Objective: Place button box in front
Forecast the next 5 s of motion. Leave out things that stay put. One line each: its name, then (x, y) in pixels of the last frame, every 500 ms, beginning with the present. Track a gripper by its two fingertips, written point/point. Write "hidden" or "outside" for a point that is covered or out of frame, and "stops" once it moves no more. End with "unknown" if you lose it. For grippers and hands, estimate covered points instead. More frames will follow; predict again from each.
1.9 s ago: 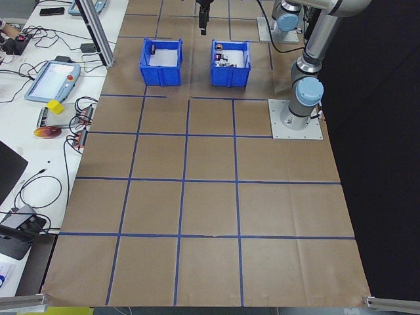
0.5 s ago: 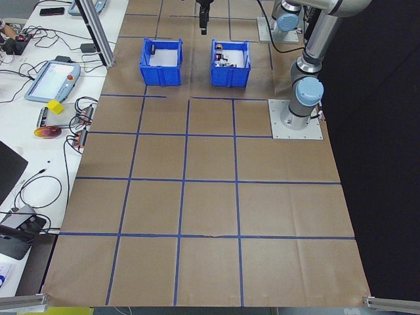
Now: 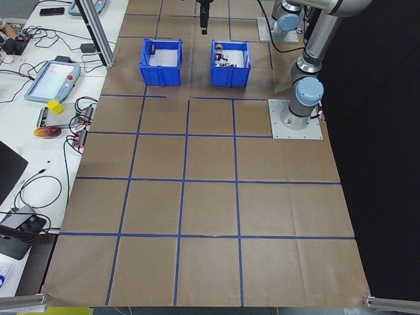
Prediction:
blue bin with one button: (161, 62) (161, 62) (161, 62) (161, 62) (161, 62) (161, 62) (161, 62) (160, 57) (158, 47) (156, 37) (167, 16)
left gripper: outside outside outside outside (167, 42)/(184, 42) (170, 48)/(183, 48) (174, 53)/(182, 53) (175, 51)/(181, 51) (173, 41)/(178, 41) (171, 30)/(176, 30) outside
right gripper: (204, 35)/(202, 28) (217, 39)/(212, 29) (227, 43)/(228, 34) (237, 46)/(248, 42) (244, 49)/(264, 50) (243, 51)/(262, 52) (243, 53)/(261, 53) (242, 54)/(259, 55) (241, 56)/(258, 57) (241, 57)/(257, 58) (244, 56)/(252, 57)

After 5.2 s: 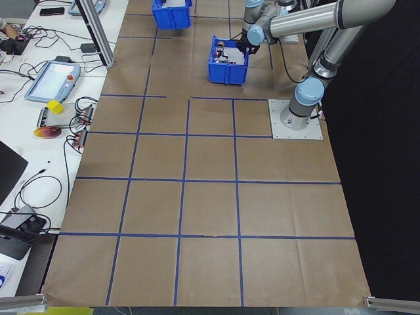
blue bin with one button: (172, 8) (177, 6) (182, 5) (185, 4) (186, 4) (188, 5) (191, 5) (198, 13) (205, 20) (211, 27) (215, 32)
blue bin with many buttons: (228, 61) (210, 56) (192, 51) (179, 52) (169, 56) (169, 58) (169, 60) stops
right gripper: (245, 55)/(249, 56) (227, 50)/(231, 50) (208, 44)/(213, 45) (195, 44)/(199, 45) (185, 49)/(190, 50) (180, 50)/(191, 51) (176, 50)/(193, 52) (188, 48)/(196, 45) (201, 46)/(200, 39) (209, 45)/(203, 35) (209, 47)/(206, 37)

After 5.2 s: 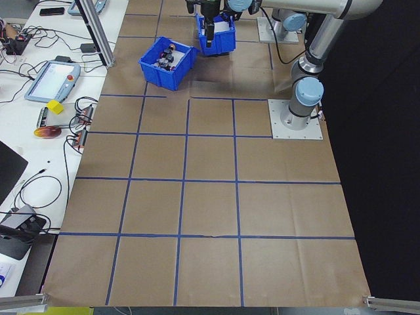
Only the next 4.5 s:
blue bin with one button: (216, 33) (220, 37) (222, 41) (223, 47) (224, 52) stops
left gripper: (230, 25)/(234, 25) (234, 29)/(238, 29) (236, 34)/(241, 34) (236, 39)/(242, 39) (235, 44)/(244, 44) (230, 41)/(244, 41) (226, 29)/(243, 29) (224, 15)/(241, 15) outside outside
right gripper: (209, 47)/(207, 37) (207, 48)/(207, 38) (207, 48)/(208, 38) (207, 48)/(208, 39) (207, 48)/(209, 40) (207, 48)/(210, 41) (207, 48)/(210, 41) (207, 47)/(210, 41) (211, 46)/(212, 39) (217, 43)/(216, 36)

